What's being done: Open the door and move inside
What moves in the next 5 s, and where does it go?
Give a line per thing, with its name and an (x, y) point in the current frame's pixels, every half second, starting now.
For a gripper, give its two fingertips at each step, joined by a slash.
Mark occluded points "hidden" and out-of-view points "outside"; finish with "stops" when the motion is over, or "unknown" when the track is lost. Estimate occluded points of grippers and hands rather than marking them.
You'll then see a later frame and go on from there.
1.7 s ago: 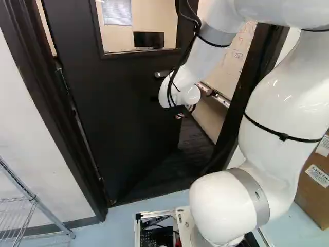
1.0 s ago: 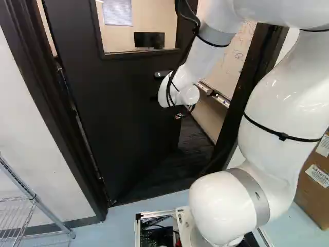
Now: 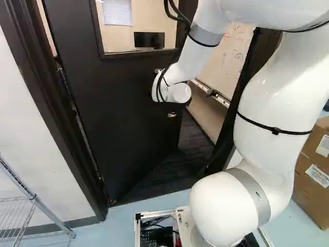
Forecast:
dark door with window: (123, 87) (123, 87) (123, 87) (122, 87) (120, 86) (118, 86) (117, 86) (115, 86) (113, 85) (110, 85) (108, 85)
robot's right gripper: (152, 95)/(171, 95) (152, 94)/(171, 96) (149, 93)/(168, 95) (146, 93)/(165, 95) (143, 93)/(162, 94) (140, 92)/(158, 93) (136, 92)/(155, 93) (133, 91)/(152, 92) (130, 91)/(149, 92) (127, 90)/(146, 91) (124, 90)/(142, 90)

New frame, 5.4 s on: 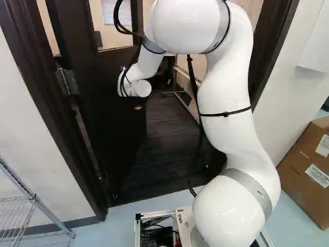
dark door with window: (105, 85) (103, 85) (100, 85) (98, 85) (96, 85) (94, 85) (93, 85) (91, 85) stops
robot's right gripper: (120, 90)/(139, 90) (117, 90)/(136, 89) (114, 89)/(133, 89) (111, 89)/(130, 89) (109, 89)/(127, 89) (107, 89)/(125, 88) (104, 89)/(122, 88) (103, 89)/(121, 88) (103, 89)/(121, 88) (106, 89)/(124, 88) (110, 89)/(129, 88)

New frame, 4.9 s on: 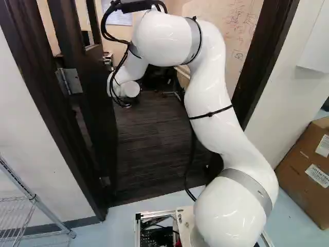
robot's right gripper: (109, 89)/(128, 88) (113, 89)/(132, 88) (117, 89)/(135, 88) (121, 89)/(139, 88) (125, 89)/(143, 87) (129, 89)/(147, 87) (133, 90)/(150, 87) (137, 91)/(154, 87) (140, 92)/(157, 88) (141, 92)/(158, 88) (143, 93)/(160, 89)

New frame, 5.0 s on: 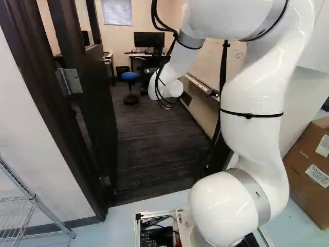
dark door with window: (89, 85) (89, 85) (89, 85) (89, 85) (89, 85) (89, 85) (89, 85) (92, 85) (91, 88) (88, 90) (84, 94)
robot's right gripper: (143, 93)/(160, 89) (147, 94)/(165, 90) (154, 97)/(173, 94) (162, 103)/(182, 101) (167, 108)/(189, 107) (170, 111)/(192, 110) stops

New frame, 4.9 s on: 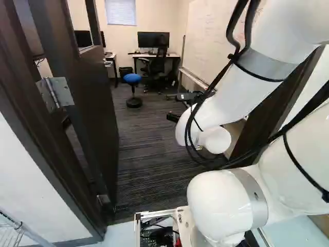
dark door with window: (85, 93) (79, 99) (72, 106) (65, 113) (59, 120) (53, 126) (51, 129) (49, 132) (46, 136) (43, 141) (38, 149)

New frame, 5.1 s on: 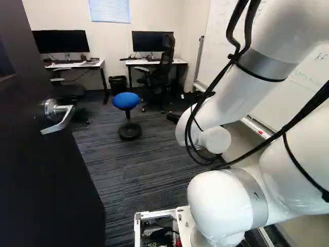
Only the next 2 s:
dark door with window: (37, 150) (32, 166) (29, 195) (24, 219) (20, 227)

